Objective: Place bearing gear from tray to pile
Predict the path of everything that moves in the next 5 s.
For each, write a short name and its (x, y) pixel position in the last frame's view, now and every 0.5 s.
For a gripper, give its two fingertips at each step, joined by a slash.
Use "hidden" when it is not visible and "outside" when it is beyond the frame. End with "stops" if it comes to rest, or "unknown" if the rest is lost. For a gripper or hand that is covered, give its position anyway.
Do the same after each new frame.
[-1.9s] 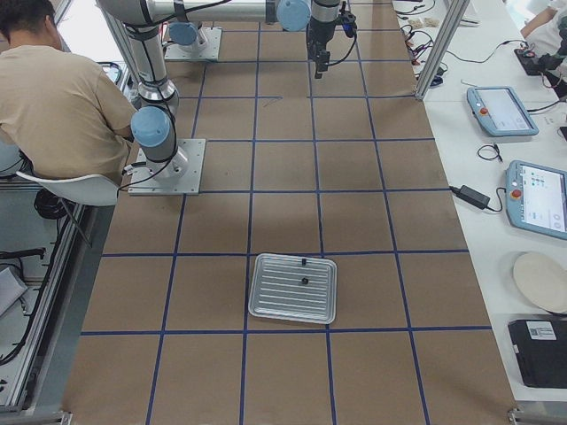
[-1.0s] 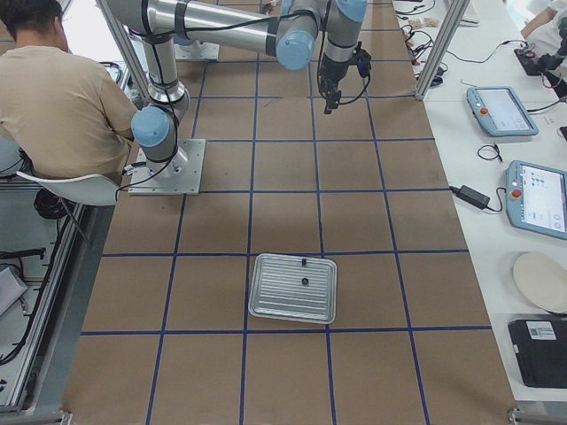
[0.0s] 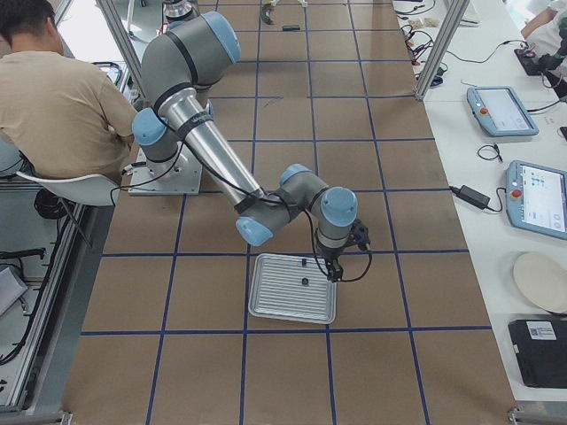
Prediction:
small black bearing gear: (305, 282) (305, 282) (305, 282) (305, 282) (306, 282) (307, 281) (323, 255) (332, 172) (315, 115) (293, 92) hidden
robot's right gripper: (322, 251)/(331, 277) (310, 266)/(319, 292) (304, 270)/(311, 293) (301, 272)/(308, 292) (300, 275)/(305, 288) (303, 277)/(305, 285) (315, 248)/(318, 256) (328, 165)/(330, 171) (309, 106)/(310, 111) (290, 87)/(289, 92) (294, 82)/(294, 92)

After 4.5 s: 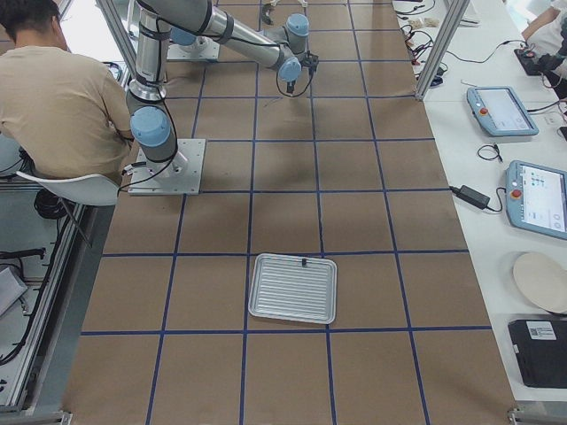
small black bearing gear: (304, 261) (304, 261) (304, 261) (304, 261) (304, 261) (304, 261) (304, 261) (304, 261) (304, 259) (303, 253) (303, 247)
robot's left gripper: outside/(292, 1) outside/(293, 6) (295, 9)/(297, 20) (300, 35)/(301, 46) (300, 58)/(299, 70) (297, 74)/(296, 86) (293, 82)/(291, 93) (291, 88)/(289, 94) (295, 81)/(295, 84) (311, 39)/(311, 42) (309, 12)/(309, 15)
robot's right gripper: (289, 87)/(289, 92) (295, 81)/(295, 92) (310, 92)/(318, 108) (315, 131)/(332, 146) (302, 189)/(326, 201) (292, 238)/(319, 245) (288, 256)/(315, 259) (289, 259)/(313, 262) (291, 260)/(311, 263) (296, 262)/(304, 264) (298, 259)/(302, 260)

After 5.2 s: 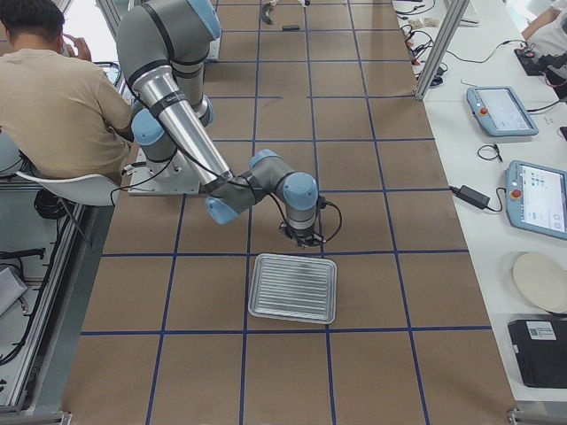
small black bearing gear: (303, 244) (306, 178) (308, 115) (296, 99) (286, 85) stops
robot's left gripper: (305, 5)/(305, 7) (296, 7)/(296, 9) (289, 17)/(289, 19) (287, 17)/(287, 20) (295, 10)/(293, 18) (308, 10)/(307, 20) (311, 33)/(311, 43) (302, 54)/(303, 66) (292, 71)/(292, 83) (289, 75)/(289, 87) (287, 80)/(287, 89)
robot's right gripper: (300, 243)/(304, 244) (312, 176)/(315, 178) (306, 113)/(308, 116) (287, 88)/(287, 90) (286, 81)/(286, 87) (307, 77)/(308, 92) (318, 62)/(322, 79) (314, 52)/(317, 70) stops

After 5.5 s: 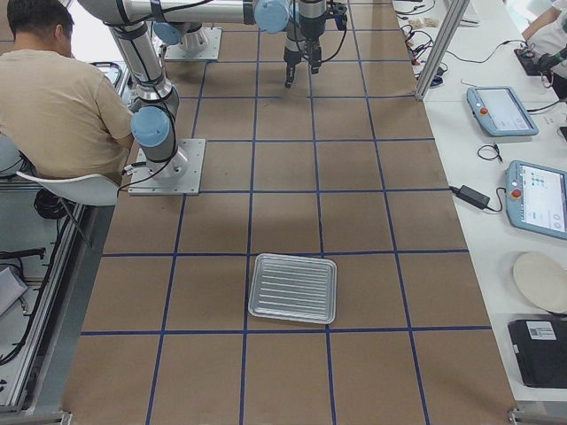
robot's left gripper: (287, 83)/(287, 87) (302, 61)/(302, 64) (310, 22)/(310, 25) (299, 10)/(299, 12) (294, 7)/(294, 9) (291, 12)/(291, 14) (288, 15)/(288, 17) (288, 14)/(287, 16) (287, 14)/(287, 16) (291, 4)/(289, 12) outside

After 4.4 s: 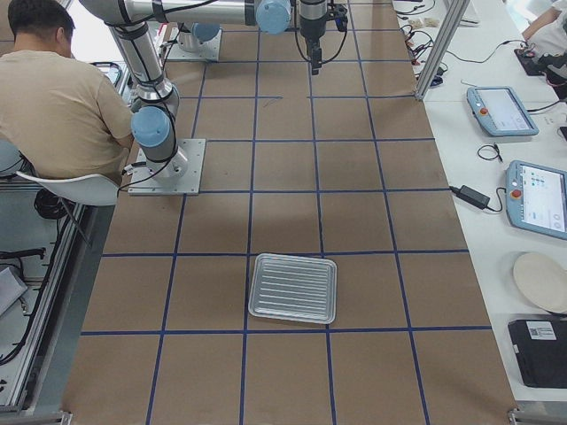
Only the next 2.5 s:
robot's left gripper: (289, 7)/(288, 14) outside outside outside/(300, 2) outside/(289, 2) outside

